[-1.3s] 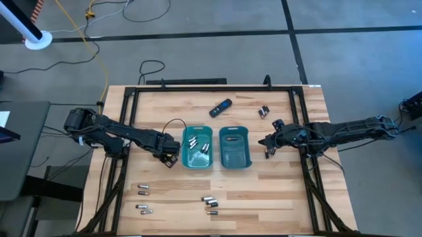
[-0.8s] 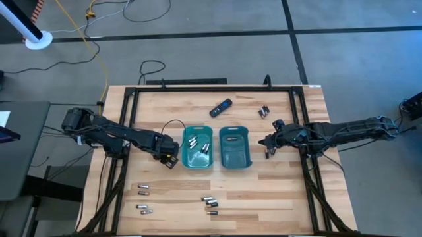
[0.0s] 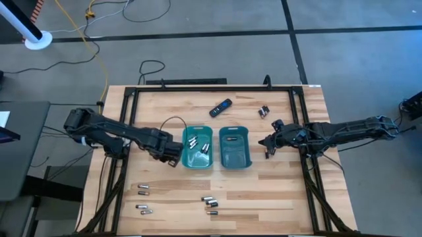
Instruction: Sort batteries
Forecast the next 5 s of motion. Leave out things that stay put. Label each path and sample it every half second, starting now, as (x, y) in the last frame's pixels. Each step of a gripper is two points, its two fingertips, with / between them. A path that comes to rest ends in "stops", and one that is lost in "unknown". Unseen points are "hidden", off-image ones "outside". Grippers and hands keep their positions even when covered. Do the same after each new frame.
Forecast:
robot's left gripper: (162, 156)/(163, 157) (190, 140)/(191, 141) (206, 151)/(207, 152) (203, 146)/(204, 148) (202, 147)/(204, 149) (201, 147)/(204, 150) (206, 143)/(209, 147) (198, 137)/(201, 142) (182, 129)/(184, 133) (179, 138)/(180, 143) (166, 141)/(167, 146)
robot's right gripper: (258, 143)/(259, 142) (258, 143)/(259, 143) (260, 145)/(262, 144) (260, 145)/(262, 144) (260, 145)/(262, 144) (260, 145)/(262, 144) (262, 134)/(263, 133) (272, 125)/(273, 125) (265, 120)/(266, 120) (260, 115)/(260, 115) (262, 110)/(265, 109)

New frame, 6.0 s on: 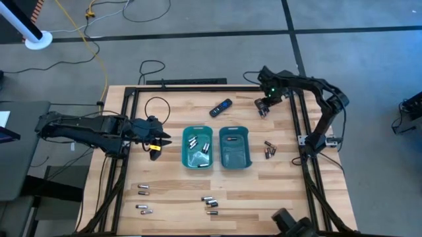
black and copper battery: (267, 109) (267, 109) (269, 108) (272, 106) hidden hidden hidden hidden hidden hidden (234, 145)
robot's right gripper: (265, 108)/(271, 106) (265, 109)/(270, 107) (268, 109)/(269, 109) (274, 105)/(275, 105) (267, 115)/(267, 114) (240, 132)/(240, 132) (234, 146)/(234, 145) (234, 150)/(235, 149) (234, 152)/(235, 148) (236, 149)/(238, 144) (241, 127)/(243, 122)

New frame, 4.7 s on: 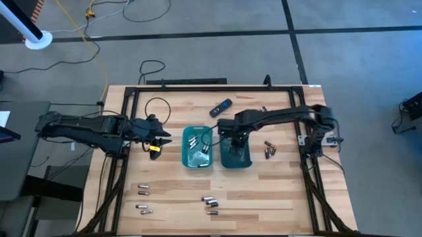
robot's right gripper: (237, 145)/(238, 140) (252, 111)/(254, 107) (264, 104)/(268, 103) (263, 109)/(267, 108) (264, 109)/(268, 108) (266, 114)/(270, 113) (267, 114)/(269, 113) (272, 110)/(273, 109) (256, 114)/(256, 114) (241, 137)/(241, 136) (237, 146)/(237, 145)

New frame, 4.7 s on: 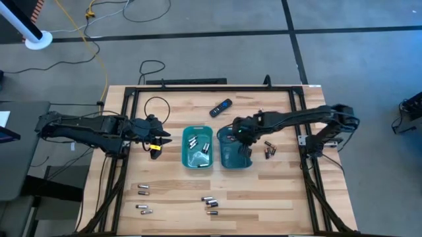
robot's right gripper: (240, 142)/(240, 141) (236, 146)/(236, 146) (236, 147)/(236, 146) (235, 148)/(236, 145) (236, 148)/(236, 145) (235, 149)/(236, 144) (234, 139)/(236, 133) (259, 104)/(263, 102) (262, 108)/(266, 106) (260, 112)/(264, 111) (261, 114)/(265, 112)

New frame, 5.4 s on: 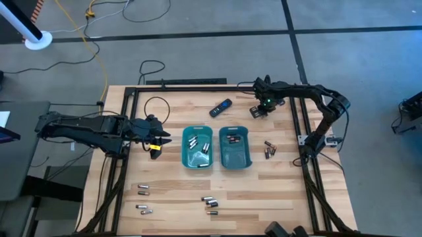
silver and black battery: (263, 113) hidden hidden hidden hidden hidden hidden hidden (191, 160) stops
robot's right gripper: (262, 114)/(265, 113) (269, 111)/(270, 111) (262, 109)/(263, 108) (221, 122)/(222, 122) (202, 144)/(202, 143) (200, 149)/(201, 147) (200, 150)/(202, 146) (204, 130)/(206, 126) (242, 106)/(245, 103) (261, 108)/(264, 106) (260, 111)/(263, 109)

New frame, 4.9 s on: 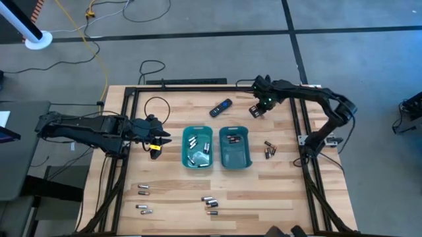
robot's right gripper: (260, 111)/(263, 109) (260, 111)/(264, 109) (260, 114)/(263, 112) (260, 114)/(263, 113) (261, 116)/(263, 115) (262, 120)/(264, 119) (264, 119)/(264, 119) (262, 122)/(262, 122) (246, 141)/(246, 141) (235, 146)/(236, 146) (238, 153)/(238, 152)

